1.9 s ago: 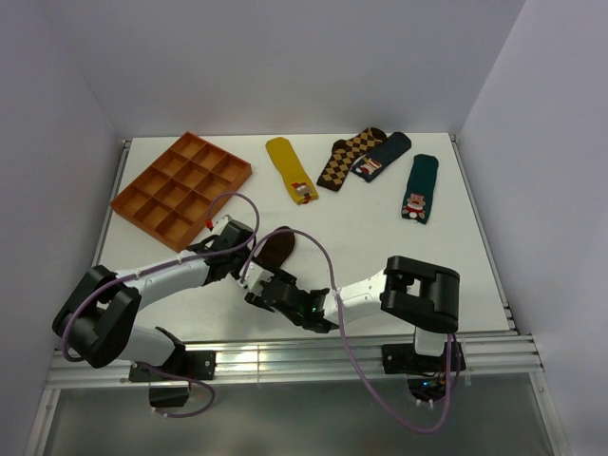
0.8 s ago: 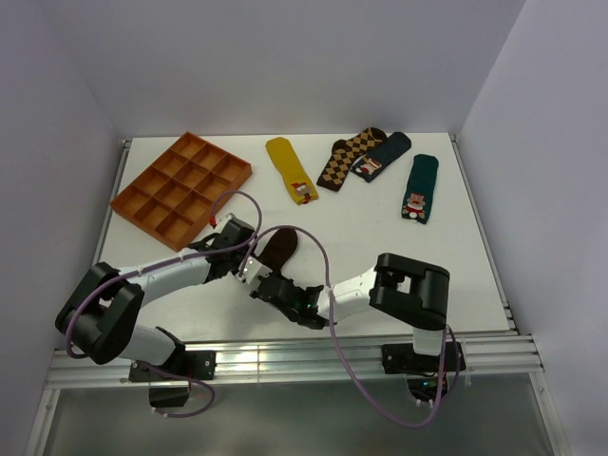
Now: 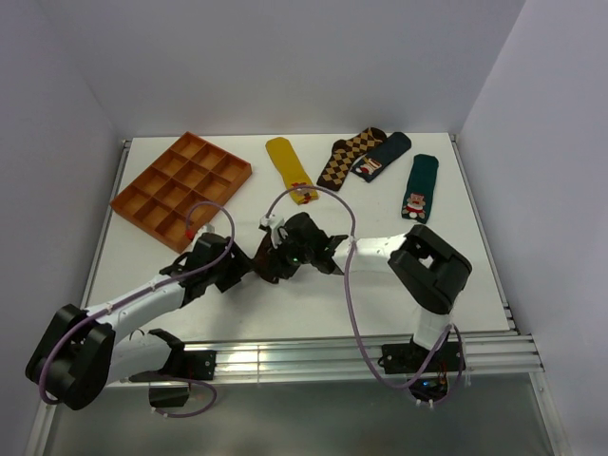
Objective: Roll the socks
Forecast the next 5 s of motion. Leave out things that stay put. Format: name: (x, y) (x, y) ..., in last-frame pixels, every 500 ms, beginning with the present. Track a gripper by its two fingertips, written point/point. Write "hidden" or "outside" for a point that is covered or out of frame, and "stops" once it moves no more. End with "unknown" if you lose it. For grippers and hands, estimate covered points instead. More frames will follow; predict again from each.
robot's left gripper: (240, 278)/(256, 265) (243, 278)/(257, 265) (244, 276)/(258, 263) (249, 270)/(260, 258) (252, 265)/(259, 256) (258, 259)/(258, 259) (253, 267)/(253, 267) stops
robot's right gripper: (267, 273)/(267, 273) (266, 271)/(266, 271) (269, 268)/(269, 268) (269, 265)/(269, 265) (268, 263)/(268, 263) (275, 262)/(279, 260) (278, 234)/(289, 230) (265, 236)/(276, 232) (284, 249)/(284, 249) (289, 252)/(294, 252) (257, 269)/(270, 255)

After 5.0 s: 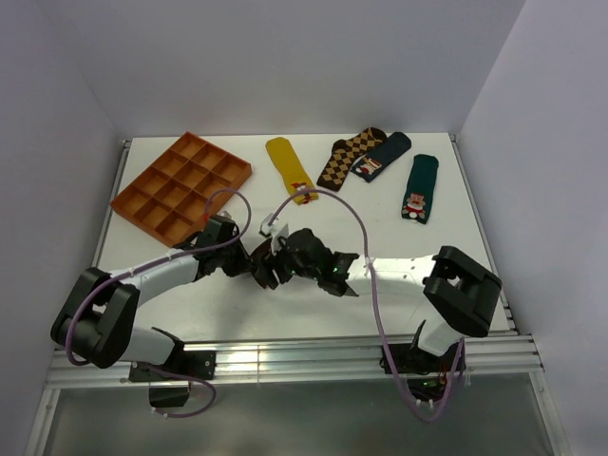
robot's left gripper: (255, 267)/(256, 267) (256, 267)/(256, 267) (257, 267)/(257, 267) (256, 267)/(257, 267) (233, 252)/(241, 246) (242, 252)/(249, 247) (258, 248)/(258, 248) (268, 249)/(268, 249) (270, 250)/(270, 250) (257, 247)/(277, 237) (227, 244)/(244, 226)
robot's right gripper: (257, 272)/(270, 258) (259, 287)/(271, 269) (255, 282)/(264, 267) (262, 274)/(263, 274) (261, 275)/(262, 274) (262, 276)/(264, 274) (265, 275)/(266, 273) (267, 270)/(268, 267) (263, 278)/(264, 275) stops

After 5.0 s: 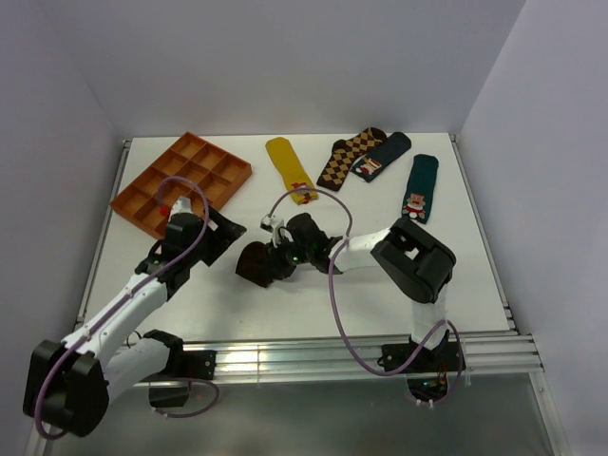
robot's left gripper: (226, 246)/(243, 229) (224, 283)/(238, 264) (238, 281)/(249, 263) (244, 277)/(249, 268) (247, 271)/(247, 271) (248, 270)/(248, 270) (247, 269)/(247, 269) (249, 270)/(249, 270) stops
robot's right gripper: (262, 276)/(264, 274) (261, 276)/(262, 274) (258, 275)/(260, 274) (255, 276)/(257, 275) (260, 267)/(270, 262) (262, 245)/(275, 239) (270, 255)/(270, 255) (286, 258)/(286, 258) (276, 254)/(289, 249) (258, 272)/(273, 263) (250, 277)/(265, 268)

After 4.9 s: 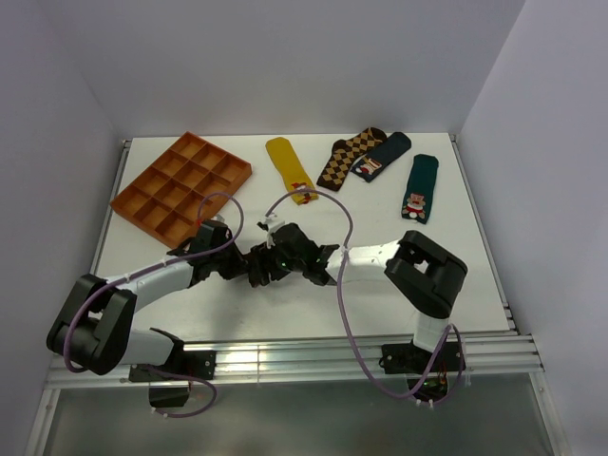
robot's left gripper: (252, 268)/(252, 268) (253, 267)/(253, 267) (224, 267)/(241, 253) (238, 261)/(252, 249) (258, 256)/(262, 253) (266, 256)/(268, 255) (267, 258)/(269, 256) (267, 260)/(270, 257) (260, 250)/(268, 244) (224, 238)/(242, 219) (222, 284)/(235, 266)
robot's right gripper: (251, 276)/(266, 266) (255, 276)/(264, 271) (263, 271)/(264, 271) (266, 270)/(267, 269) (267, 275)/(268, 273) (263, 277)/(264, 275) (263, 280)/(264, 278) (258, 286)/(259, 284) (256, 285)/(257, 283) stops

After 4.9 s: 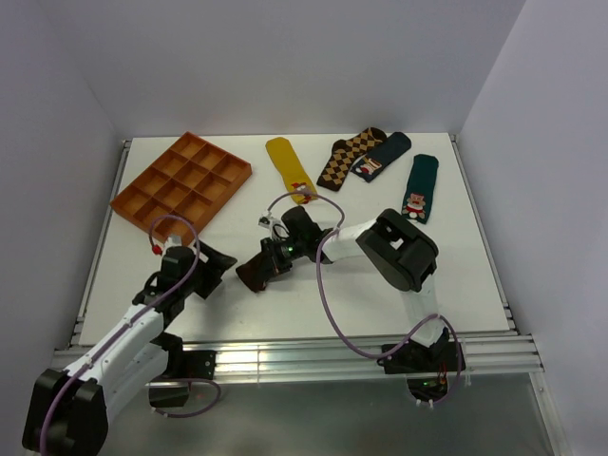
robot's left gripper: (220, 278)/(234, 259) (233, 280)/(244, 263) (241, 278)/(250, 264) (245, 276)/(248, 270) (246, 270)/(247, 270) stops
robot's right gripper: (256, 281)/(257, 281) (256, 280)/(258, 280) (256, 280)/(258, 280) (257, 279)/(258, 279) (261, 273)/(270, 270) (264, 278)/(278, 263) (245, 278)/(258, 259) (246, 289)/(258, 270) (246, 285)/(260, 266) (246, 288)/(258, 270) (247, 288)/(258, 273)

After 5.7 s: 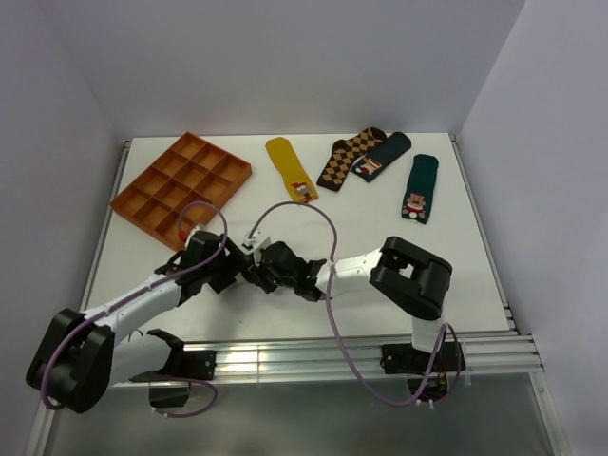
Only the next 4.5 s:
robot's left gripper: (235, 278)/(253, 261) (232, 281)/(246, 264) (237, 275)/(248, 261) (245, 265)/(247, 263) (246, 262)/(247, 262) (246, 263)/(246, 262) (247, 262)/(248, 262) (248, 262)/(248, 262) (246, 260)/(246, 260) (237, 267)/(249, 255)
robot's right gripper: (255, 277)/(255, 277) (257, 275)/(258, 274) (257, 274)/(258, 274) (257, 273)/(259, 273) (259, 268)/(270, 263) (258, 268)/(270, 260) (251, 273)/(263, 262) (251, 278)/(263, 266) (252, 271)/(259, 263) (255, 267)/(255, 267)

